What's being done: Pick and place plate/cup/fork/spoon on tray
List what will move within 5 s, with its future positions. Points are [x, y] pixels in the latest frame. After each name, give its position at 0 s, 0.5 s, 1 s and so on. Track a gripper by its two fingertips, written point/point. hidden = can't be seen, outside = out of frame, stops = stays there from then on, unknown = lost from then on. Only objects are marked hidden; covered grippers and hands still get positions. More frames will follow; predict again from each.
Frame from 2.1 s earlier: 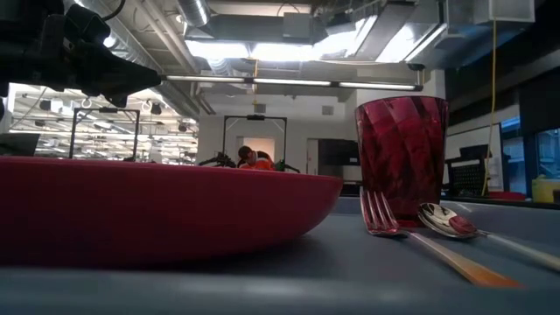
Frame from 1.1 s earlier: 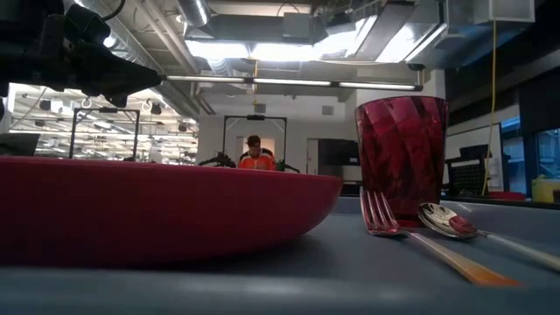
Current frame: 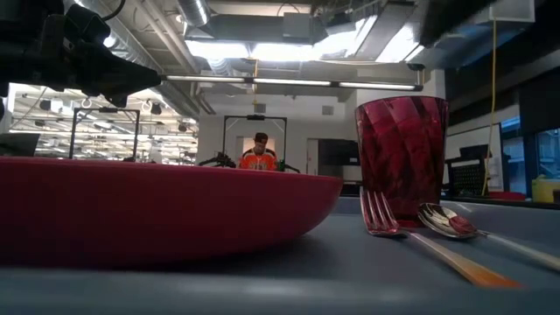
red translucent cup: [402, 160] [402, 160] [402, 160] [392, 160] [364, 159] [353, 159] [346, 159] [342, 159] stops
robot's right gripper: [408, 42]/[408, 42] [468, 95]/[468, 95] [453, 124]/[453, 124] [432, 127]/[432, 127] [404, 129]/[404, 129] [390, 130]/[390, 130] [382, 128]/[382, 128] [376, 127]/[377, 127] [382, 92]/[382, 92] outside outside

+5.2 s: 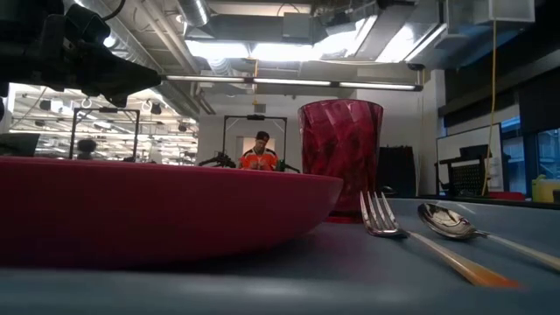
robot's right gripper: outside [369, 5]/[369, 6] [402, 61]/[401, 62] [414, 80]/[414, 80] [437, 109]/[437, 109] [462, 64]/[461, 65] [482, 34]/[481, 35] [454, 70]/[453, 70] [440, 104]/[439, 104] [432, 104]/[432, 104] [445, 54]/[444, 55]

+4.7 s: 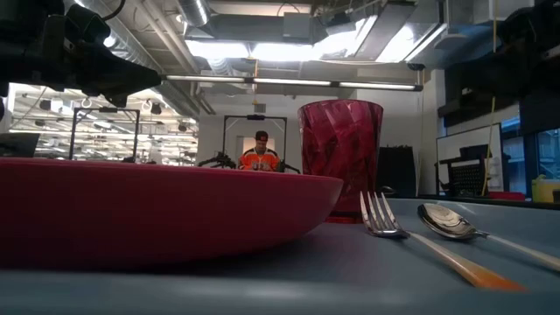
robot's left gripper: [160, 79]/[157, 76] [160, 79]/[157, 76] [160, 79]/[157, 76] [160, 79]/[157, 76] [160, 79]/[157, 76] [160, 79]/[157, 76] [137, 41]/[129, 35] [137, 70]/[130, 64] [140, 81]/[135, 76] stops
robot's right gripper: [442, 73]/[441, 73] [445, 49]/[445, 50] [460, 9]/[459, 9] [439, 69]/[438, 69] [445, 67]/[444, 67] [445, 70]/[444, 70] stops

